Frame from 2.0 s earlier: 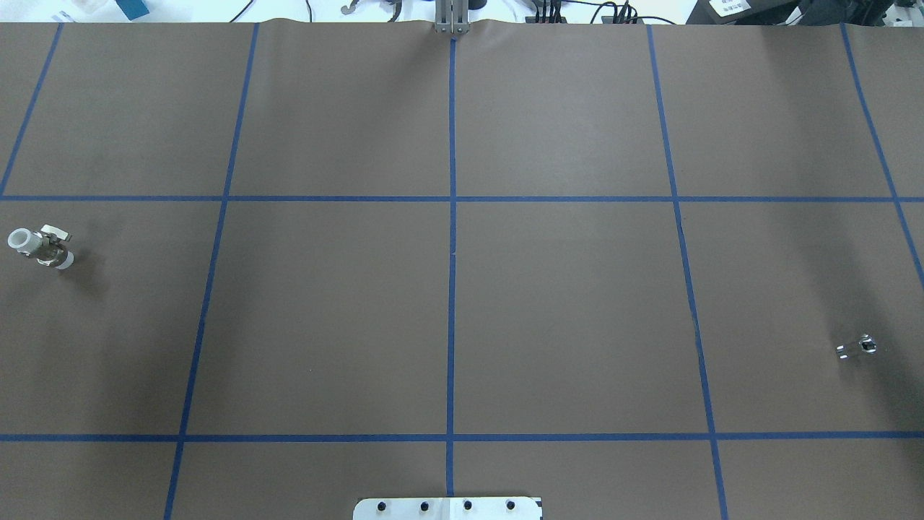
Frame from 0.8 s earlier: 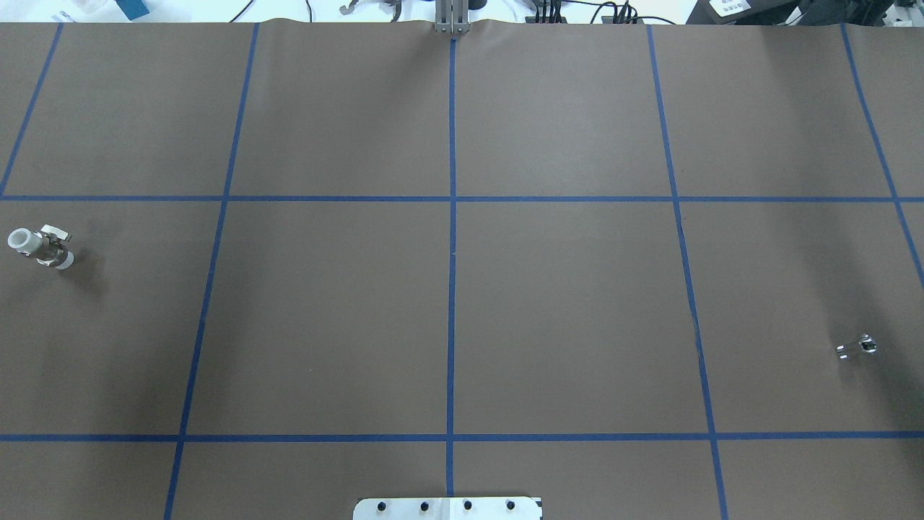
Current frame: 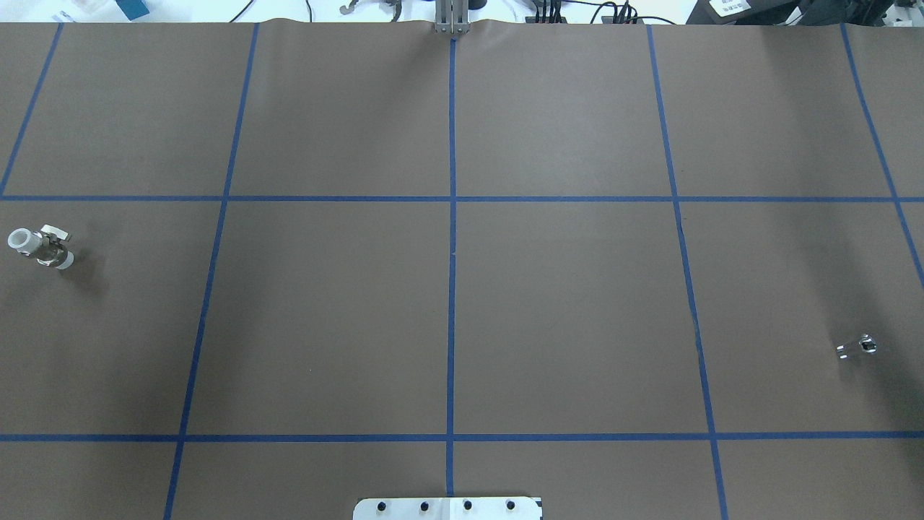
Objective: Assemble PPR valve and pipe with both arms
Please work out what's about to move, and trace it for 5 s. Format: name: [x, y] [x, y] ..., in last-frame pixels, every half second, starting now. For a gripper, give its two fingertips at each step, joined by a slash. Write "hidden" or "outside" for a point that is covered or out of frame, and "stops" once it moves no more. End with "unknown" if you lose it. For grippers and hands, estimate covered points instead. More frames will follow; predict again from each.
white PPR valve with metal body: [42, 248] [42, 248] [42, 248] [42, 248] [42, 248] [42, 248] [42, 248] [56, 237] [124, 201] [259, 206] [388, 212]
robot's left gripper: outside outside outside/[2, 239] outside/[22, 242] outside/[40, 249] outside/[43, 250] [6, 244]/[40, 251] [28, 235]/[48, 238] [92, 199]/[113, 197] [257, 211]/[278, 207] [402, 214]/[424, 210]

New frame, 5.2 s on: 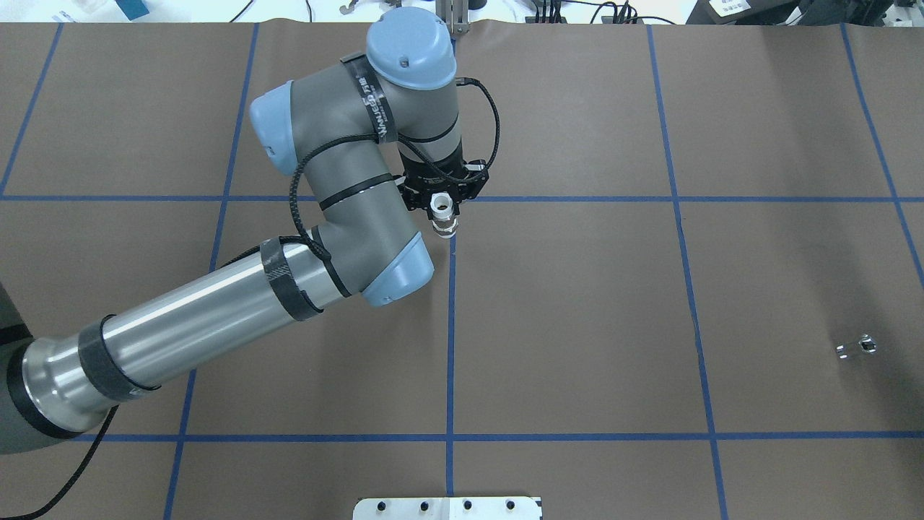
white PPR valve with metal body: [443, 215] [453, 230] stops
robot's left gripper: [429, 215]/[451, 211] [442, 231]/[464, 228] [443, 234]/[465, 231] [442, 234]/[463, 232] [438, 235]/[467, 231] [422, 233]/[478, 225] [316, 267]/[376, 262] [246, 274]/[307, 271] [223, 286]/[284, 282] stops
robot's right gripper: outside outside outside outside outside outside [906, 212]/outside [855, 265]/[903, 261] [846, 311]/[898, 305] [834, 330]/[886, 328] [839, 340]/[889, 339]

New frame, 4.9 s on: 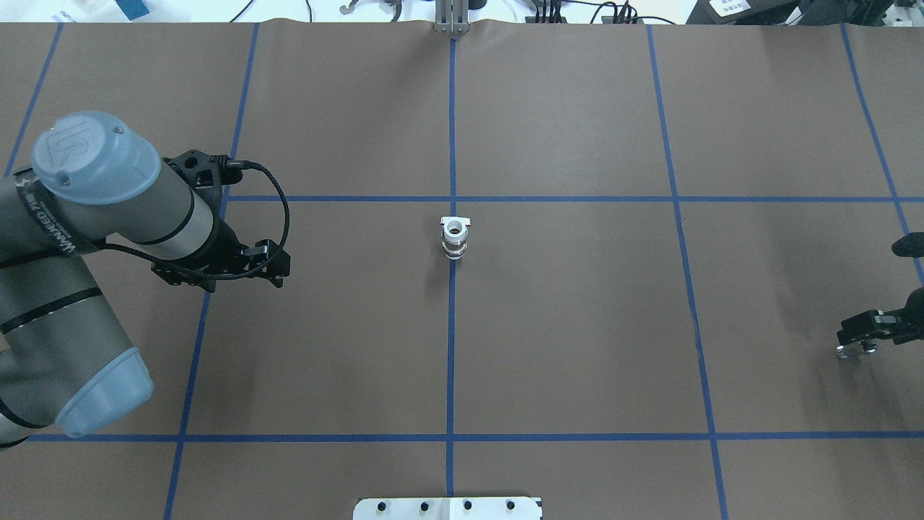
small chrome pipe fitting: [858, 347] [858, 347] [858, 347] [853, 334] [817, 286] [727, 200] [594, 192] [508, 193] [460, 196] [449, 205] [450, 206]
robot's left gripper: [217, 286]/[278, 282] [216, 285]/[278, 281] [215, 284]/[276, 279] [214, 284]/[276, 280] [215, 284]/[276, 280] [209, 283]/[271, 278] [194, 290]/[256, 285] stops
robot's right gripper: [838, 339]/[889, 338] [837, 347]/[881, 345] [843, 352]/[874, 351] [852, 348]/[868, 347] [820, 296]/[836, 297] [722, 202]/[739, 204] [588, 196]/[606, 200] [479, 195]/[496, 201] [446, 200]/[462, 206] [441, 211]/[457, 217] [443, 213]/[459, 219]

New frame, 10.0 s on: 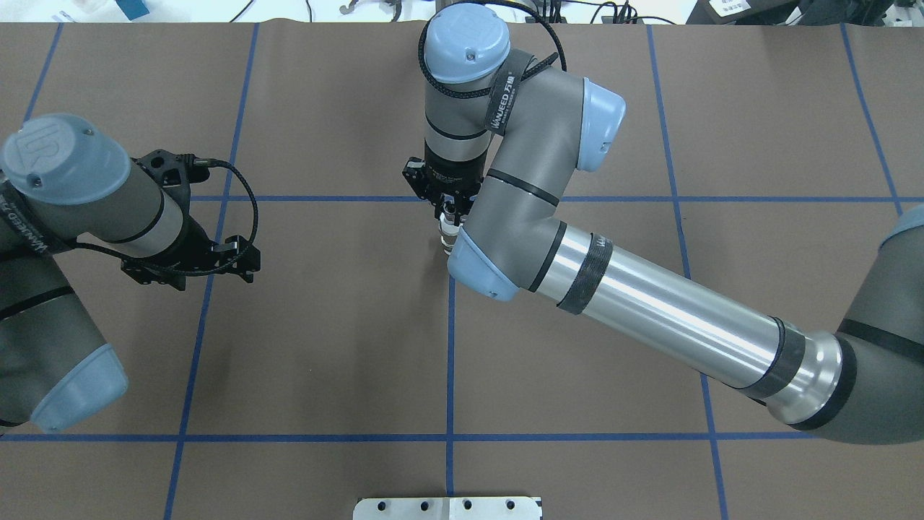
robot's left gripper: [187, 284]/[249, 278] [186, 284]/[248, 278] [185, 284]/[247, 278] [184, 284]/[247, 277] [162, 271]/[226, 264] [37, 249]/[103, 250] outside outside outside outside outside
robot's right gripper: [440, 216]/[456, 221] [434, 213]/[463, 224] [433, 213]/[464, 224] [428, 208]/[469, 223] [522, 195]/[580, 217] [693, 192]/[754, 198] [859, 192]/[918, 184] [920, 195]/outside outside outside outside

